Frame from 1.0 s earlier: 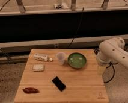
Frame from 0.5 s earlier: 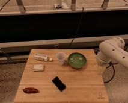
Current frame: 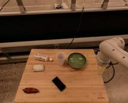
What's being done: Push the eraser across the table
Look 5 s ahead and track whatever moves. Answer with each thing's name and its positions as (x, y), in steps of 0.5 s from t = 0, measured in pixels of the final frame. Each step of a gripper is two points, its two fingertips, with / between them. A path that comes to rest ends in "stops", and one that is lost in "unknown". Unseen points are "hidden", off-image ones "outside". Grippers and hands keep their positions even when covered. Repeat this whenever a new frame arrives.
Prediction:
robot's right gripper: (99, 75)/(95, 60) (99, 75)/(95, 60) (95, 76)/(91, 62) (91, 78)/(87, 63) (88, 80)/(82, 66) (85, 82)/(79, 68) (83, 84)/(77, 70) (81, 86)/(74, 72) (79, 87)/(72, 73) (77, 88)/(71, 74) (74, 86)/(71, 78)

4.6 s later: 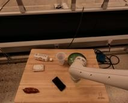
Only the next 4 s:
black rectangular eraser: (59, 84) (59, 84) (59, 84) (59, 84) (58, 84) (56, 84) (51, 85) (46, 85) (42, 85)
robot's right gripper: (77, 88)/(70, 74) (74, 85)/(71, 79) (71, 84)/(70, 82) (68, 84)/(68, 83) (65, 84)/(65, 83) (61, 84)/(60, 83) (56, 85)/(55, 84) (51, 84)/(50, 83) (46, 83)/(45, 82)

